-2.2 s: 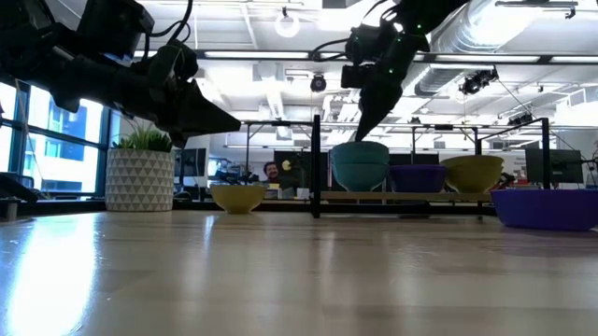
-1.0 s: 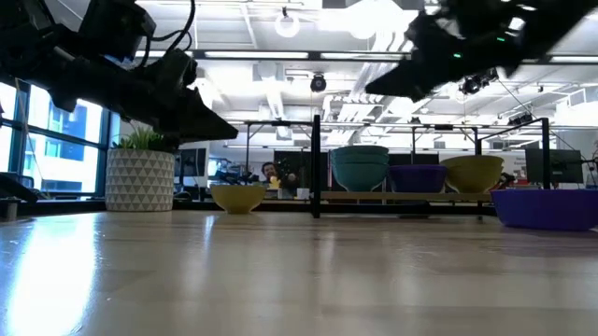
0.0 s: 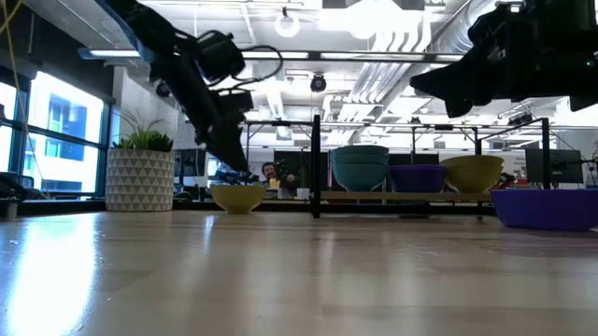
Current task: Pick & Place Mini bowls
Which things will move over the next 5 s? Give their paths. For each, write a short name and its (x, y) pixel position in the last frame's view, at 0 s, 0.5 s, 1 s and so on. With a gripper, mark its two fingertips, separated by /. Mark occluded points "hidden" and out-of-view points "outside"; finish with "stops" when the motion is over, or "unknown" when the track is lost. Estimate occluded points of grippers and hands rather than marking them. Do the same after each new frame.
yellow mini bowl: (237, 198) (237, 198) (237, 197) (235, 196) (241, 176) (274, 147) (313, 163) (327, 170) (333, 178) (339, 187) (341, 194)
robot's left gripper: (240, 167)/(245, 168) (231, 178)/(237, 187) (237, 181)/(242, 188) (230, 199)/(234, 205) (260, 168)/(260, 169) (276, 136)/(276, 137) (335, 158)/(336, 158) (332, 175)/(333, 175) (329, 188)/(330, 188) (330, 193)/(331, 194) (333, 168)/(336, 169)

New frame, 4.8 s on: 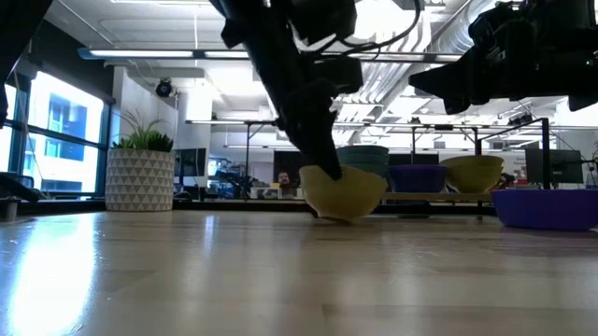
yellow mini bowl: (343, 192) (339, 198) (337, 200) (337, 200) (337, 200) (337, 200) (360, 167) (382, 134) (421, 114) (458, 115) (464, 133)
robot's left gripper: (332, 179)/(335, 180) (315, 154)/(317, 155) (299, 131)/(300, 131) (274, 136)/(274, 136) (262, 139)/(262, 139) (263, 139)/(264, 139) (263, 140)/(263, 140) (262, 143)/(262, 142) (263, 140)/(263, 140) (265, 137)/(265, 137) (266, 134)/(266, 134)
robot's right gripper: (408, 81)/(408, 81) (408, 81)/(408, 81) (409, 84)/(409, 84) (398, 117)/(398, 117) (386, 137)/(382, 137) (369, 181)/(358, 173) (366, 205)/(361, 201) (373, 168)/(371, 167) (431, 94)/(431, 94) (452, 113)/(452, 113) (460, 133)/(460, 133)

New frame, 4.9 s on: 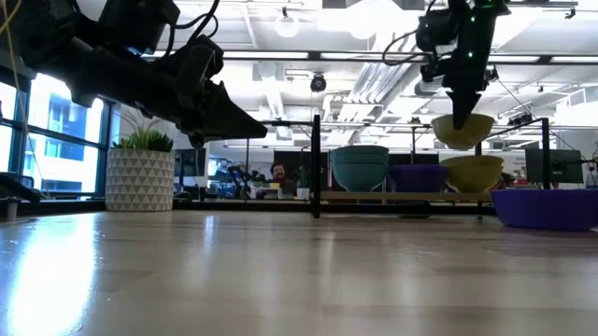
yellow mini bowl: (462, 131) (469, 145) (471, 155) (471, 159) (473, 164) (473, 164) (473, 169) stops
robot's right gripper: (457, 129)/(457, 129) (464, 147)/(465, 147) (466, 154)/(466, 153) (468, 157)/(468, 156) (478, 147)/(479, 146) (469, 142)/(469, 142) (462, 142)/(462, 142) (449, 122)/(449, 122) (459, 115)/(459, 115) (495, 109)/(495, 109) (534, 155)/(531, 154)

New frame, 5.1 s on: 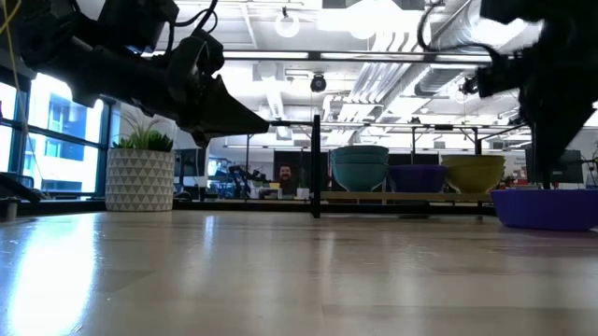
purple mini bowl: (548, 209) (548, 209) (527, 209) (527, 209) (526, 209) (522, 209) (519, 208) (519, 208) (519, 208) (514, 199) (477, 155)
robot's right gripper: (540, 172)/(537, 171) (545, 211)/(544, 208) (504, 165)/(504, 166) (489, 140)/(488, 141) (535, 203)/(527, 201) (533, 208)/(533, 208) (463, 108)/(463, 108) (518, 173)/(515, 173) (537, 213)/(530, 210) (530, 211)/(529, 211) (477, 142)/(476, 142)

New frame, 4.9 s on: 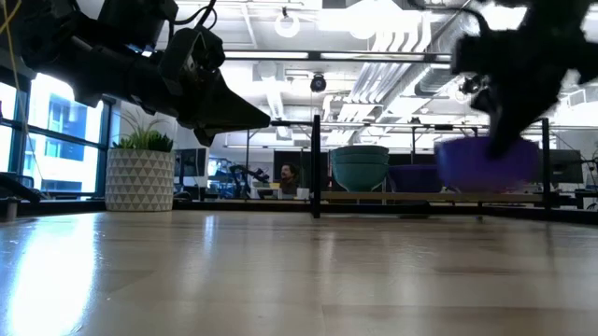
purple mini bowl: (487, 164) (439, 118) (422, 137) (419, 150) (417, 157) (416, 164) (416, 172) stops
robot's left gripper: (269, 123)/(269, 123) (269, 123)/(269, 123) (270, 121)/(270, 121) (270, 121)/(270, 121) (270, 122)/(270, 121) (270, 121)/(270, 121) (270, 121)/(270, 121) (249, 113)/(248, 112) (228, 96)/(227, 96) (196, 77)/(196, 77) (177, 80)/(177, 80)
robot's right gripper: (491, 159)/(491, 159) (433, 106)/(433, 106) (419, 135)/(419, 135) (414, 152)/(414, 152) (413, 155)/(413, 155) (412, 159)/(412, 159) (412, 138)/(412, 138) (400, 107)/(400, 107) (416, 77)/(416, 77) (440, 71)/(440, 71) (453, 77)/(453, 77)

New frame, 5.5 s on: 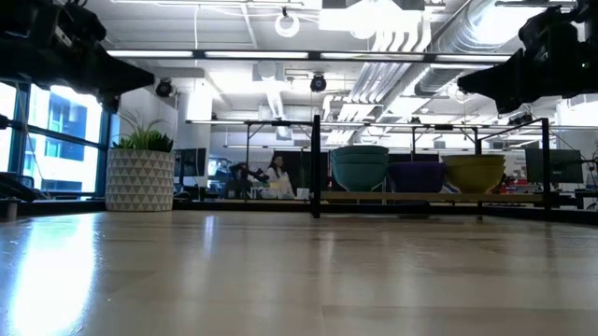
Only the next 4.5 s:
robot's left gripper: (154, 81)/(154, 81) (164, 96)/(164, 96) stops
robot's right gripper: (458, 82)/(458, 82) (454, 97)/(454, 97) (452, 106)/(452, 106) (451, 99)/(451, 99) stops

